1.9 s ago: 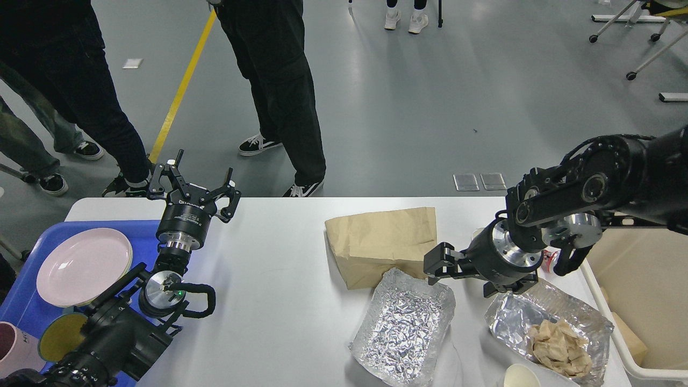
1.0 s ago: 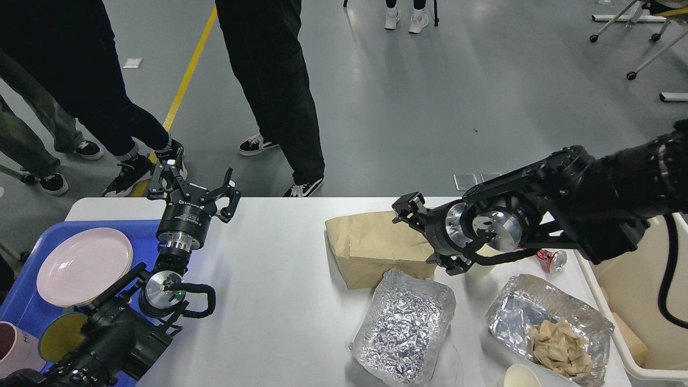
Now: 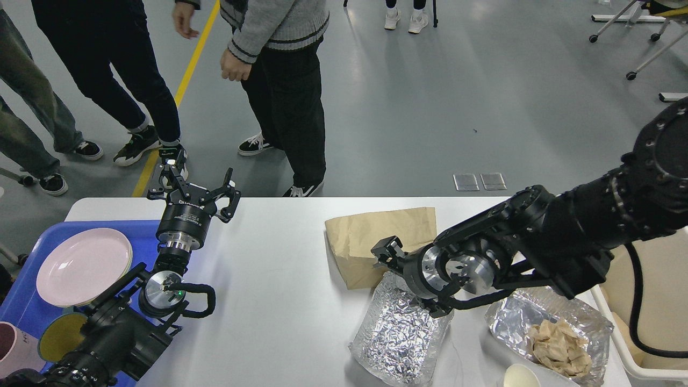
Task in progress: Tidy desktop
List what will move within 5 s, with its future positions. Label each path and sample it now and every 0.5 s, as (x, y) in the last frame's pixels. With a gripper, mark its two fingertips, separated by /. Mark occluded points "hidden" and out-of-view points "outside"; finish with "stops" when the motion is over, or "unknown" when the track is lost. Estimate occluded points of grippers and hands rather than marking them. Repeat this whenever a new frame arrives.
brown paper bag: (382, 245) (382, 245) (382, 245) (381, 243) (372, 250) (361, 222) (388, 212) (436, 230) (603, 204) (664, 250) (658, 303)
robot's right gripper: (380, 261)/(413, 296) (372, 248)/(403, 280) (389, 233)/(415, 267) (404, 238)/(417, 265) (403, 258)/(403, 258) (387, 225)/(387, 225) (414, 186)/(414, 186) (457, 210)/(457, 210) (662, 192)/(662, 192) outside outside

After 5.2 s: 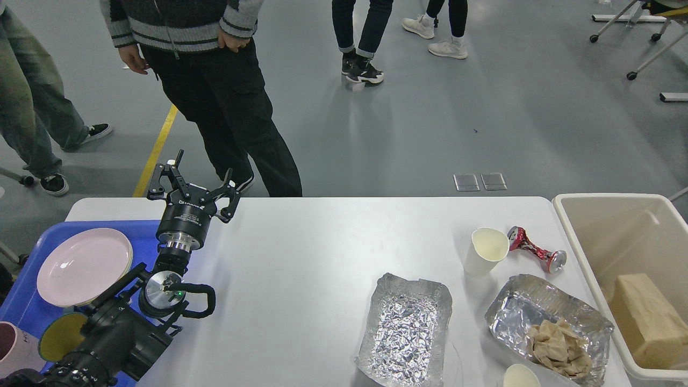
brown paper bag: (649, 319) (626, 329) stops
foil tray with crumpled brown paper: (549, 329) (550, 329) (552, 332) (546, 327) (548, 328) (549, 329) (550, 329) (551, 329) (557, 331) (562, 305) (551, 264)
robot's right gripper: outside (675, 167)/outside (547, 76)/(574, 112) (485, 232)/(532, 253) (523, 247)/(568, 270) (581, 308)/(630, 336) (611, 327)/(657, 355) (614, 342)/(614, 342) (613, 342)/(613, 342) (623, 320)/(623, 320) (625, 264)/(625, 264)

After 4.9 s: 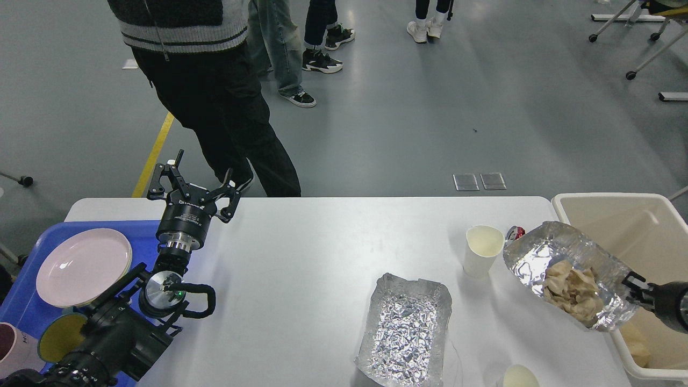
foil tray with crumpled brown paper: (571, 276) (481, 223) (476, 216) (616, 205) (651, 249) (627, 297) (621, 309) stops
robot's right gripper: (634, 288)/(634, 288) (533, 182)/(533, 182) (497, 208)/(497, 208) outside outside outside (672, 138)/outside (506, 165)/(548, 186) (484, 246)/(532, 258) (492, 236)/(528, 261) (509, 257)/(541, 282)

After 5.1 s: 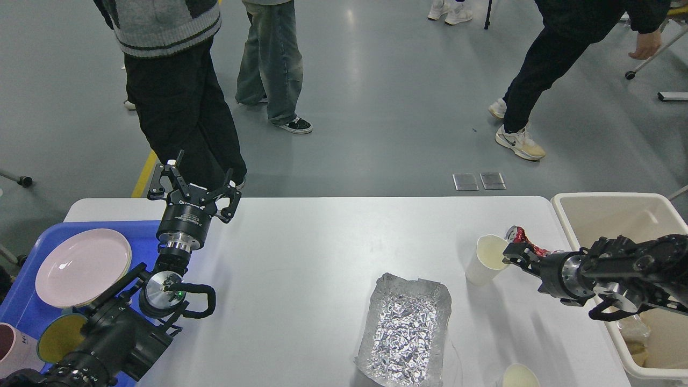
white paper cup: (487, 259) (492, 262) (498, 266) (503, 265) (519, 254) (532, 254) (553, 256) (642, 256) (657, 298) (637, 349) (633, 348)
robot's right gripper: (508, 256)/(539, 282) (517, 268)/(518, 269) (518, 268)/(518, 268) (527, 267)/(527, 267) (549, 254)/(549, 254) (546, 247)/(546, 247) (576, 238)/(576, 238) outside (669, 268)/outside (656, 220)/outside (596, 140)/(633, 169)

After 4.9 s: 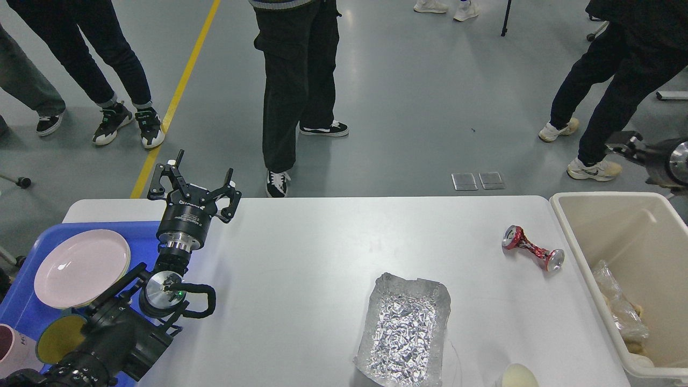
crushed red can: (534, 249) (534, 249) (534, 249) (534, 249) (534, 249) (534, 248) (546, 246) (551, 244) (552, 201) (568, 209) (624, 225)
robot's right gripper: (613, 146)/(652, 173) (502, 233)/(545, 255) (556, 238)/(600, 262) (566, 256)/(605, 281) (542, 251)/(573, 273) (548, 255)/(568, 268) (564, 259)/(564, 259) (562, 261)/(562, 261) (565, 215)/(565, 215) (508, 228)/(508, 228) (641, 230)/(641, 230)

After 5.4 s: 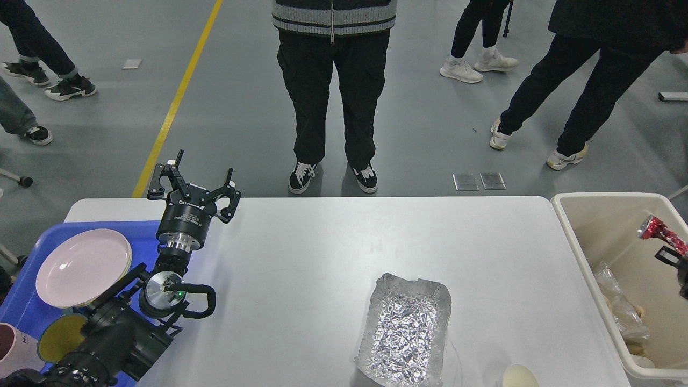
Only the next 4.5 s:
crushed red can: (667, 238) (630, 303) (621, 315) (621, 315) hidden (621, 315) stops
white paper cup: (519, 382) (519, 382) (519, 382) (519, 382) (519, 382) (519, 382) (519, 382) (520, 382) (519, 384) (526, 295)
robot's right gripper: (664, 251)/outside (654, 262)/outside (586, 186)/(621, 215) (499, 259)/(546, 276) (539, 328)/(586, 354) (548, 364)/outside (521, 382)/outside outside outside (536, 300)/(536, 300)

